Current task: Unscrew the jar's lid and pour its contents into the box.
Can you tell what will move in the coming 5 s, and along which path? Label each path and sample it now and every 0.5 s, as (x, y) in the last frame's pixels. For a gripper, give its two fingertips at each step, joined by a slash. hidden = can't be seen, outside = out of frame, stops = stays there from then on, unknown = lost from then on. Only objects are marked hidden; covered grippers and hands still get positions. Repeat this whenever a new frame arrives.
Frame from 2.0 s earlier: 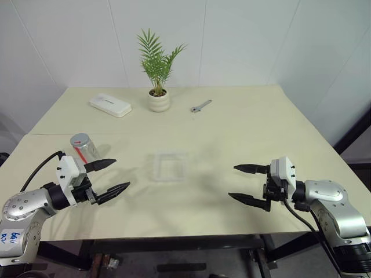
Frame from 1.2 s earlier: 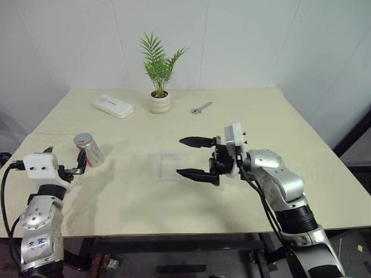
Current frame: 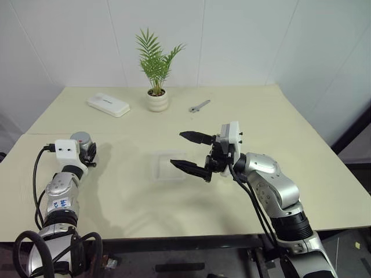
silver jar with red stripe: (86, 149) (137, 150) (155, 163) (157, 171) (159, 179) (155, 180) (157, 173) stops
grey lid with red arrow: (81, 139) (132, 137) (152, 150) (154, 157) (156, 163) (152, 164) (154, 158) stops
left gripper: (72, 142)/(95, 142) (131, 142)/(150, 148) (153, 156)/(166, 169) (157, 161)/(170, 176) (161, 167)/(173, 183) (159, 168)/(171, 184) (158, 162)/(170, 176) stops
right gripper: (179, 134)/(170, 160) (162, 122)/(150, 148) (144, 134)/(135, 160) (147, 141)/(143, 167) (149, 147)/(152, 173) (154, 142)/(159, 173) (139, 141)/(135, 171) (142, 141)/(137, 169) (154, 135)/(152, 164) (149, 138)/(147, 168) (143, 139)/(136, 168)

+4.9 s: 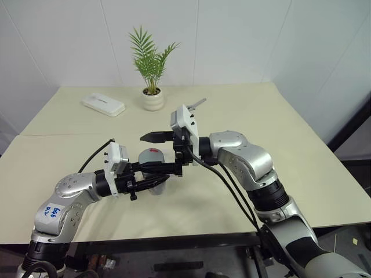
silver jar with red stripe: (154, 174) (152, 173) (153, 174) (153, 174) (153, 173) (152, 173) (152, 174) (150, 174) (147, 169) (142, 156) (136, 141)
grey lid with red arrow: (151, 158) (150, 158) (150, 158) (150, 159) (149, 157) (149, 157) (149, 157) (172, 129) (222, 150) (234, 159) (235, 161)
left gripper: (157, 162)/(170, 176) (155, 161)/(169, 175) (155, 162)/(169, 176) (155, 163)/(169, 177) (155, 161)/(168, 176) (155, 161)/(168, 175) (155, 161)/(168, 176) (153, 163)/(167, 177) (149, 159)/(163, 171) (141, 148)/(156, 159) (131, 137)/(149, 145)
right gripper: (140, 138)/(132, 167) (155, 141)/(152, 169) (146, 140)/(143, 168) (137, 138)/(133, 167) (140, 141)/(137, 170) (145, 142)/(143, 171) (139, 145)/(137, 168) (164, 117)/(159, 133) (220, 140)/(212, 150) (220, 147)/(211, 161) (204, 147)/(196, 166)

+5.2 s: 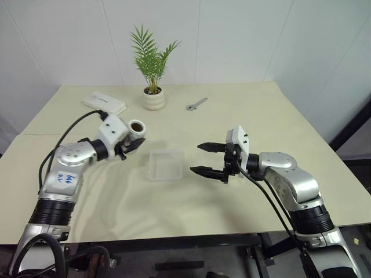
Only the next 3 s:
silver jar with red stripe: (134, 135) (148, 131) (151, 134) (88, 147) (63, 157) (60, 160) (61, 160)
left gripper: (127, 133)/(146, 139) (150, 134)/(159, 123) (155, 136)/(164, 131) (80, 142)/(98, 142) (51, 149)/(75, 149) (40, 162)/(68, 162) (31, 178)/(59, 178)

